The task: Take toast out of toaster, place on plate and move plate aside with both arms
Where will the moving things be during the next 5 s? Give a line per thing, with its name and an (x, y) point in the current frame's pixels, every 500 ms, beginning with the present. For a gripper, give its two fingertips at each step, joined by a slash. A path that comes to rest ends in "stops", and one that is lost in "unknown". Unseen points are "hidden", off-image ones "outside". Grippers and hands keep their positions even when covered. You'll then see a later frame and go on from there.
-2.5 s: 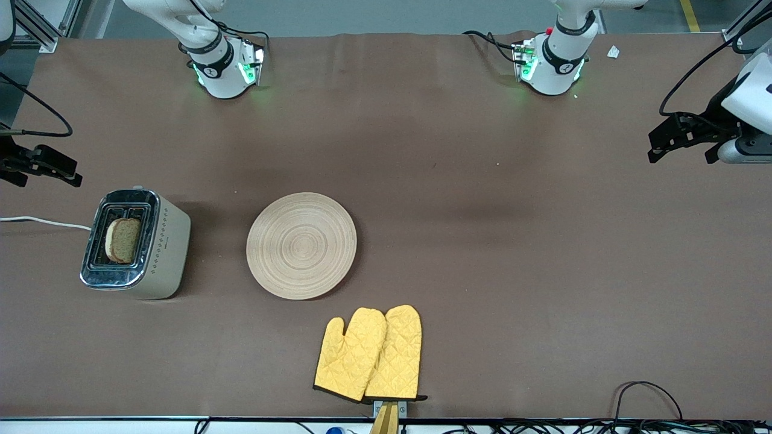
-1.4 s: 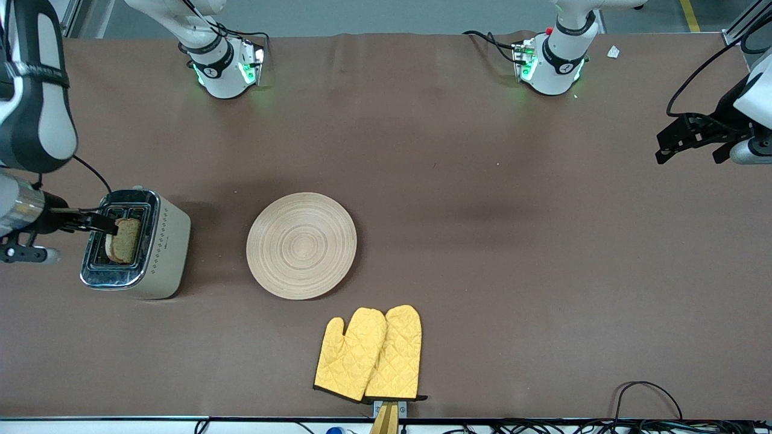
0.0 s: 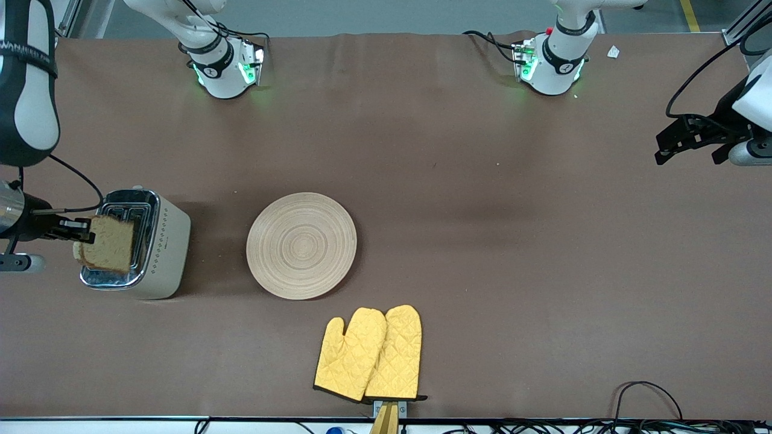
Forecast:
slice of toast: (104, 244) (191, 238) (266, 235) (301, 237) (301, 243) (285, 243) (273, 244) stops
robot's left gripper: (660, 160)/(712, 160) (659, 161)/(711, 160) (655, 164)/(706, 163) (652, 161)/(703, 161) (652, 161)/(703, 161) (650, 162)/(701, 162) (640, 167)/(690, 168) (541, 201)/(570, 203) (403, 237)/(425, 239) (349, 244)/(370, 246) (340, 240)/(356, 243)
robot's right gripper: (88, 239)/(93, 239) (162, 232)/(166, 232) (257, 232)/(261, 232) (291, 229)/(294, 229) (288, 235)/(291, 235) (252, 237)/(259, 236) (229, 240)/(255, 235) (189, 241)/(217, 235) (85, 225)/(124, 218) (33, 220)/(84, 214) (41, 213)/(93, 207)

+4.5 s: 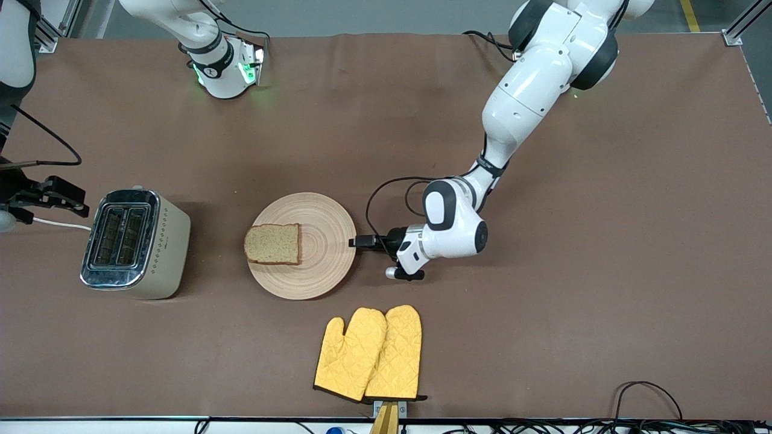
slice of toast: (273, 244) (273, 244) (271, 245) (324, 255) (407, 250) (466, 247) (525, 244) (534, 244) stops
round wooden plate: (302, 245) (302, 245) (299, 247) (352, 259) (437, 258) (495, 253) (554, 249) (563, 248) stops
robot's left gripper: (349, 244)/(370, 246) (340, 240)/(356, 243) (342, 243)/(345, 244) (393, 266)/(395, 266) (499, 266)/(500, 267) (589, 260)/(590, 261) (607, 253)/(607, 254) (618, 256)/(623, 265) (619, 264)/(648, 285) (653, 228)/(704, 243) (680, 172)/(735, 180)
robot's right gripper: (33, 219)/(85, 213) (41, 213)/(92, 206) (38, 204)/(88, 202) (35, 204)/(84, 202) (37, 201)/(86, 199) (36, 201)/(85, 199) (24, 200)/(74, 198) (3, 195)/(56, 194) stops

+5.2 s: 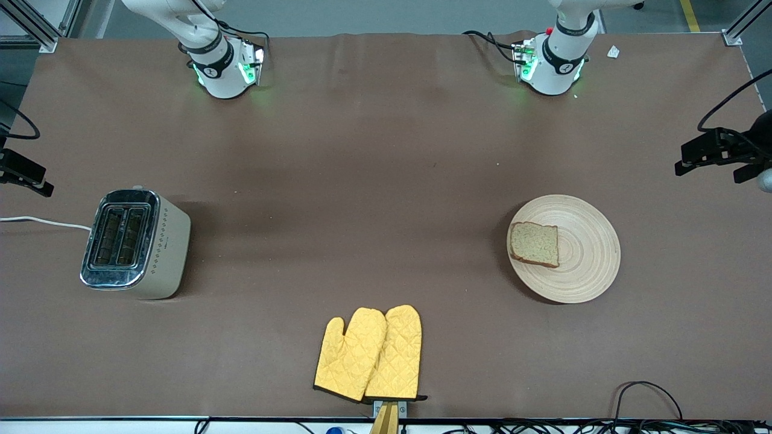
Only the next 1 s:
robot's left gripper: (678, 170)/(732, 177) (635, 140)/(688, 146) (639, 152)/(692, 158)

